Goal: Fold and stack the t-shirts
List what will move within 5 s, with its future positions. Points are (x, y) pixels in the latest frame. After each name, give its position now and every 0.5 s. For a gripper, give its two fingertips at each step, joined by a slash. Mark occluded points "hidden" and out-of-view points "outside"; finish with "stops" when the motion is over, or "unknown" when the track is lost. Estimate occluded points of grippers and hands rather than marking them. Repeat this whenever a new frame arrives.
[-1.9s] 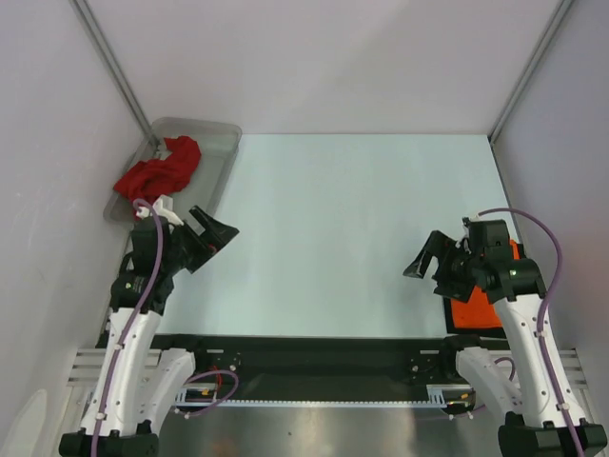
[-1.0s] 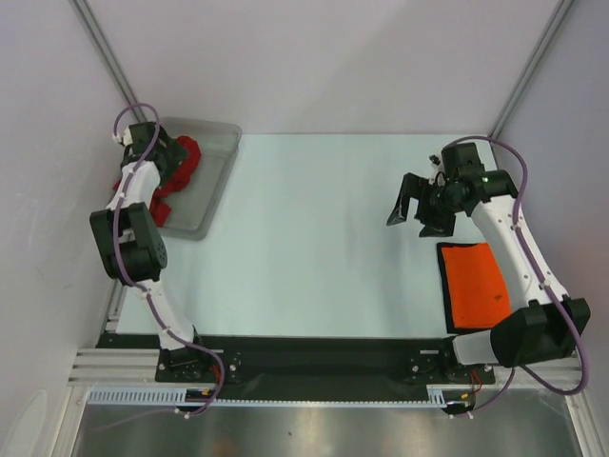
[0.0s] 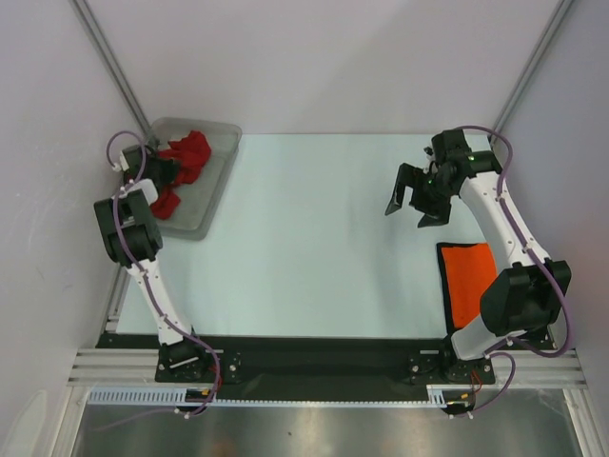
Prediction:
red t-shirt: (169, 175) (214, 193) (258, 212) (294, 240) (307, 268) (307, 268) (307, 268) (304, 266) (279, 208) (296, 283) (297, 289)
robot's left gripper: (181, 162)/(181, 162) (174, 121)/(174, 121) (218, 113)/(218, 113) (255, 249)/(277, 238) (237, 273)/(262, 267) (231, 254)/(251, 250) (244, 243)/(250, 242) (244, 227)/(244, 227) (227, 201)/(228, 201) (208, 285)/(237, 273) (243, 277)/(266, 267)
robot's right gripper: (388, 213)/(418, 224) (382, 217)/(412, 227) (382, 235)/(411, 245) (381, 266)/(408, 276) (340, 284)/(363, 286) (317, 256)/(329, 255) (307, 258)/(317, 257) (327, 241)/(327, 241) (339, 199)/(339, 199) (351, 312)/(379, 308) (336, 256)/(355, 257)

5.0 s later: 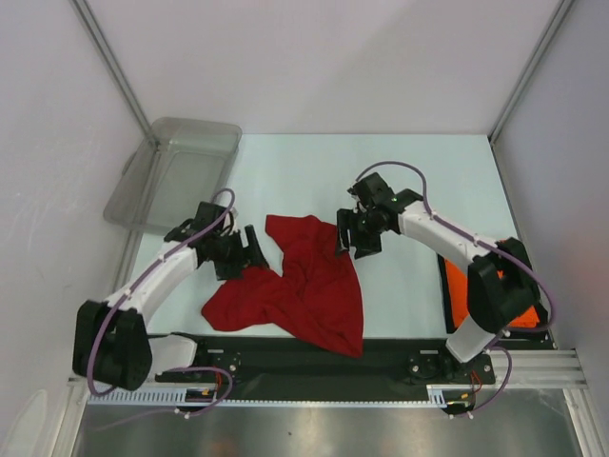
red t-shirt: (297, 289) (297, 289) (298, 268) (305, 179) (308, 192) (312, 253) (312, 255) (312, 255) (313, 253) (318, 235) (330, 196)
robot's left gripper: (243, 275)/(267, 266) (242, 266)/(267, 259) (258, 247)/(258, 247) (231, 143)/(231, 143) (200, 235)/(220, 226) (219, 259)/(243, 250) (251, 246)/(276, 242) (264, 233)/(288, 233) (273, 234)/(286, 236) (278, 196)/(278, 196) (236, 155)/(236, 155)
robot's right gripper: (336, 256)/(354, 257) (324, 262)/(342, 260) (342, 242)/(342, 242) (378, 133)/(378, 133) (428, 164)/(431, 165) (390, 237)/(413, 242) (350, 241)/(372, 243) (368, 202)/(393, 202) (376, 206)/(387, 206) (383, 167)/(383, 167) (399, 144)/(399, 144)

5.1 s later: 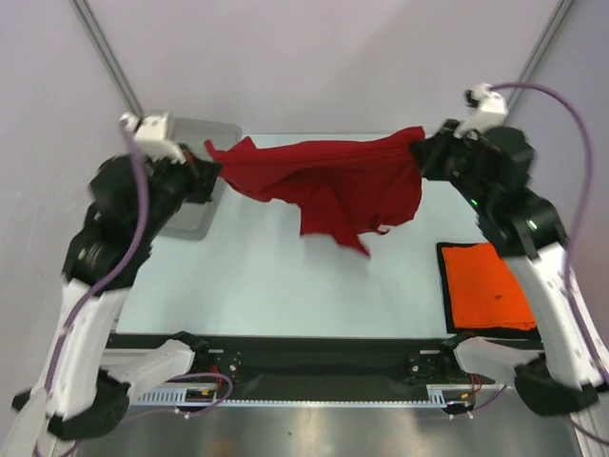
red t-shirt: (333, 186) (307, 245) (340, 188) (335, 192) (306, 220) (227, 260) (223, 244) (263, 239) (259, 250) (272, 260) (310, 253)
robot's left gripper: (218, 161)/(218, 161) (210, 179)/(210, 179) (206, 121)/(206, 121) (204, 152)/(204, 152) (176, 172)/(176, 172) (211, 154)/(211, 154) (242, 152)/(242, 152) (220, 159)/(220, 159) (222, 171)/(222, 171) (219, 192)/(219, 192) (230, 217)/(230, 217)
robot's right gripper: (415, 144)/(415, 144) (437, 162)/(437, 162) (449, 116)/(449, 116) (477, 124)/(477, 124) (498, 143)/(498, 143) (510, 100)/(510, 100) (333, 221)/(353, 218) (301, 284)/(322, 270) (303, 275)/(303, 275) (345, 249)/(345, 249) (416, 157)/(416, 157)

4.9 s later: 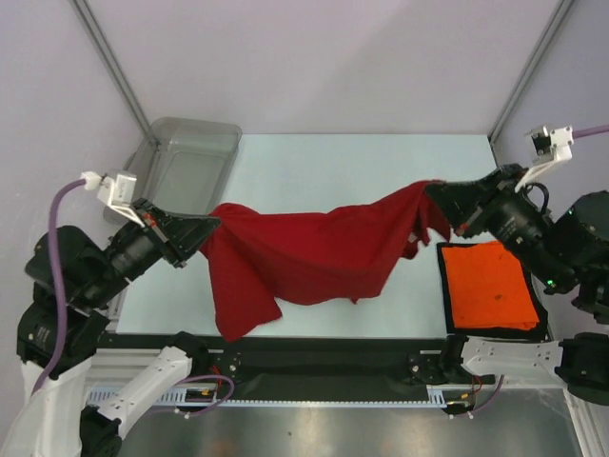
red t-shirt: (309, 253) (314, 252) (307, 198) (350, 179) (343, 244) (332, 255) (329, 226) (324, 219) (321, 214) stops
robot's left gripper: (220, 214)/(220, 214) (242, 205)/(242, 205) (235, 145)/(235, 145) (196, 168)/(196, 168) (197, 176)/(197, 176) (262, 199)/(262, 199) (254, 151)/(259, 150) (234, 186)/(256, 183) (214, 264)/(232, 250) (219, 291)/(225, 278) (221, 298)/(227, 281)
robot's right gripper: (420, 183)/(420, 183) (391, 139)/(391, 139) (403, 104)/(403, 104) (499, 122)/(499, 122) (497, 125)/(497, 125) (404, 143)/(404, 143) (387, 113)/(387, 113) (391, 149)/(415, 153) (386, 243)/(411, 251) (391, 249)/(415, 259) (391, 252)/(415, 262)

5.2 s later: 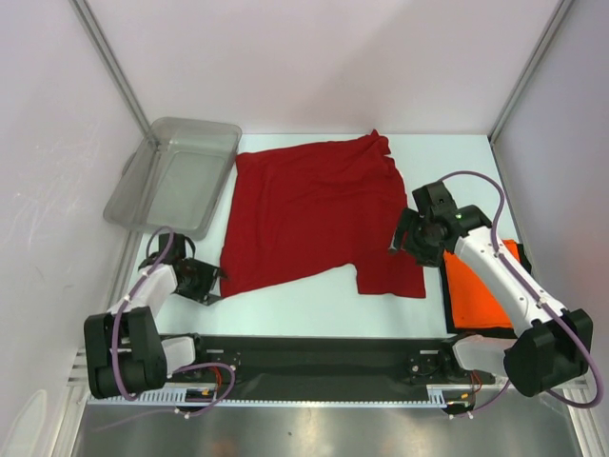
red t-shirt: (321, 214) (321, 214) (321, 214) (321, 214) (321, 214) (321, 214) (321, 214) (320, 206) (330, 175) (357, 159) (363, 215)
robot's left gripper: (221, 297)/(227, 281) (222, 295)/(224, 291) (206, 295)/(217, 277) (219, 296)/(226, 281) (225, 288)/(225, 288) (220, 285)/(220, 285) (223, 281)/(223, 281) (222, 278)/(222, 278) (216, 219)/(216, 219) (162, 140)/(162, 140) (100, 137)/(100, 137)
robot's right gripper: (391, 252)/(415, 262) (394, 259)/(417, 269) (394, 266)/(416, 278) (394, 266)/(416, 278) (407, 277)/(425, 291) (410, 280)/(426, 293) (414, 285)/(428, 296) (422, 284)/(422, 284) (465, 138)/(465, 138) (550, 62)/(550, 62) outside

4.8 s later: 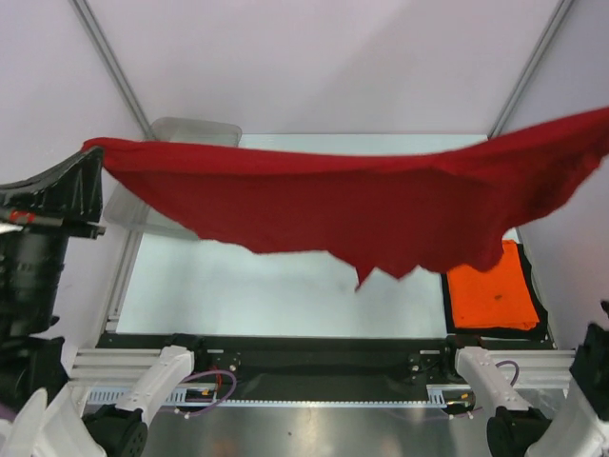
red t-shirt: (366, 195) (357, 257) (343, 259) (336, 239) (335, 240) (335, 244) (334, 249) stops
robot's left gripper: (98, 139)/(98, 139) (180, 135)/(180, 135) (236, 181)/(236, 181) (225, 165)/(225, 165) (230, 164)/(230, 164) (232, 173)/(232, 173) (237, 177)/(237, 177) (227, 168)/(227, 168) (250, 190)/(250, 190) (234, 173)/(234, 173) (237, 192)/(237, 192)
robot's right gripper: outside (520, 58)/(520, 58) (420, 133)/(420, 133) (414, 118)/(414, 118) (417, 136)/(417, 136) (428, 147)/(428, 147) (426, 169)/(426, 169) (424, 166)/(424, 166) (423, 166)/(423, 166) (421, 169)/(421, 169) (415, 173)/(415, 173)

